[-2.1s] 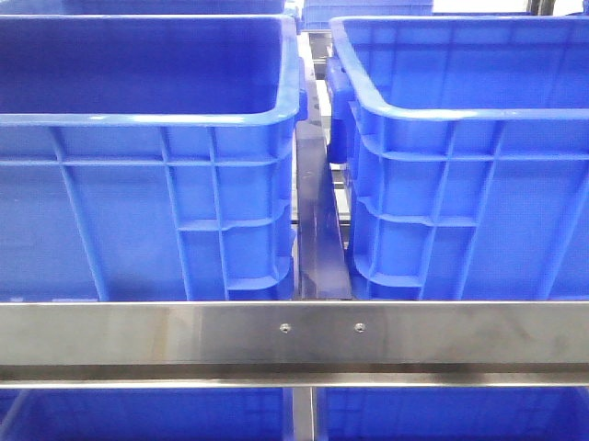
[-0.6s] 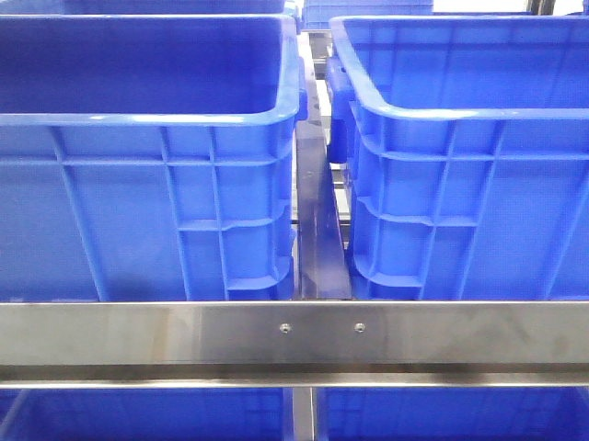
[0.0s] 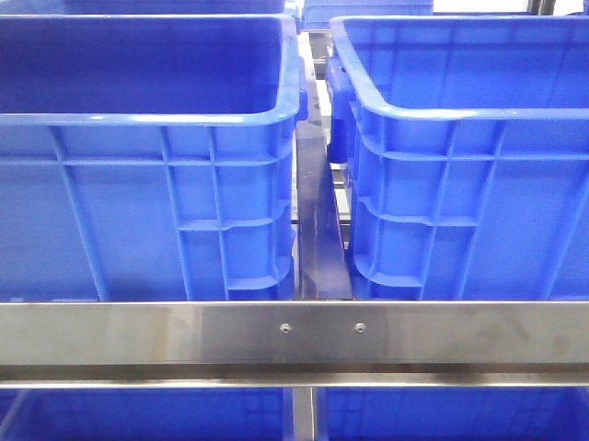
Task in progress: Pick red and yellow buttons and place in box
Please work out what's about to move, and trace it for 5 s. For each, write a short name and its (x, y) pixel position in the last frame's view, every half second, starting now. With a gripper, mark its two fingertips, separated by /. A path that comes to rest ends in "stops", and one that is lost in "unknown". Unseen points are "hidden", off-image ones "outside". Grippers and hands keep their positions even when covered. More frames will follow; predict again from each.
left gripper: outside outside (18, 47)/(33, 42) (100, 138)/(154, 132) (118, 178)/(163, 173) (122, 178)/(158, 173) (125, 177)/(155, 174) outside outside outside outside

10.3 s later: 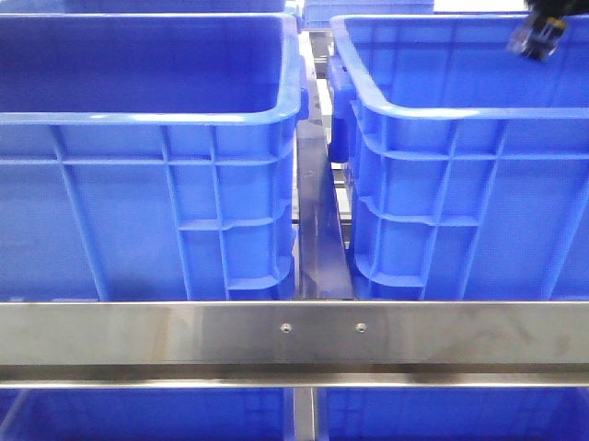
push button with black body: (539, 33) (478, 107) hidden hidden hidden hidden hidden hidden hidden hidden hidden
right gripper: (532, 9)/(558, 17) (463, 90)/(489, 99) (460, 113)/(485, 121) (458, 122)/(485, 130) (447, 108)/(501, 120) (474, 33)/(541, 39) outside outside outside outside outside

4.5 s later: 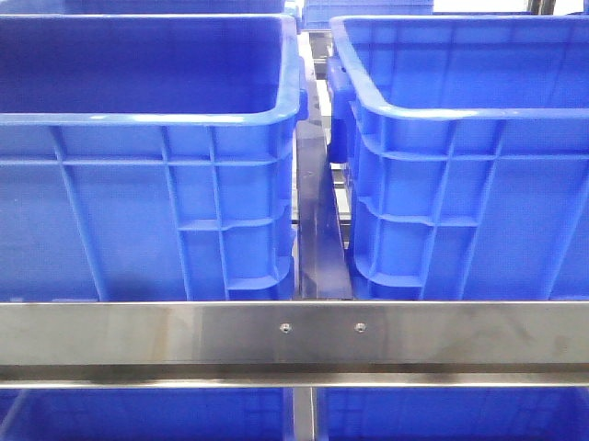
left gripper: outside outside (0, 51)/(13, 47) (0, 115)/(27, 109) (0, 165)/(39, 160) (0, 178)/(32, 175) (0, 152)/(25, 148) (0, 64)/(9, 59) outside outside outside

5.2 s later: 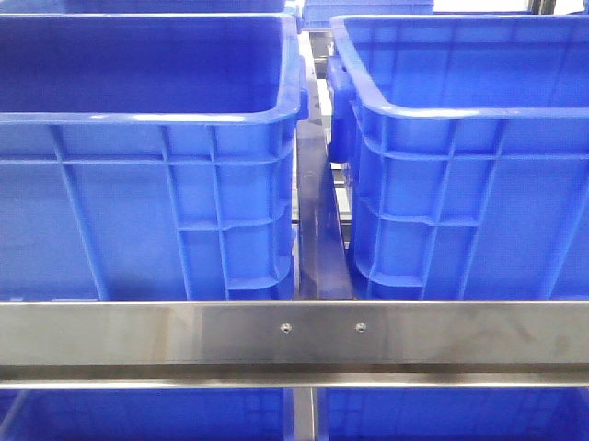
yellow push button: hidden hidden hidden hidden hidden hidden hidden hidden (551, 3) (562, 62) hidden
right gripper: outside outside outside outside outside outside outside outside outside (550, 79)/(578, 85) (553, 91)/(581, 97)

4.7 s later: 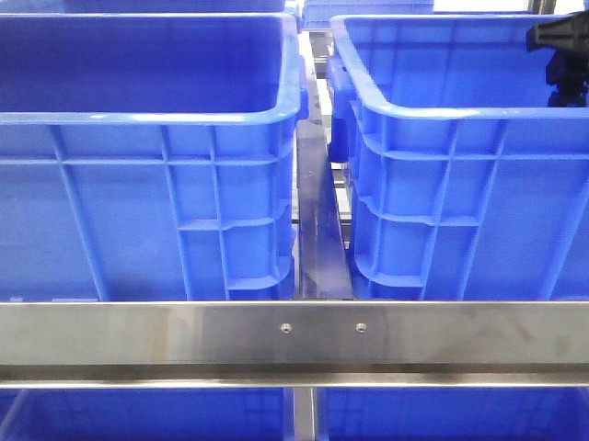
yellow push button: (568, 92) hidden hidden hidden (568, 115) stops
right gripper: (550, 79)/(578, 85) (555, 100)/(583, 105) (546, 109)/(574, 114) (536, 117)/(578, 123) (544, 72)/(587, 81) outside outside outside outside outside outside

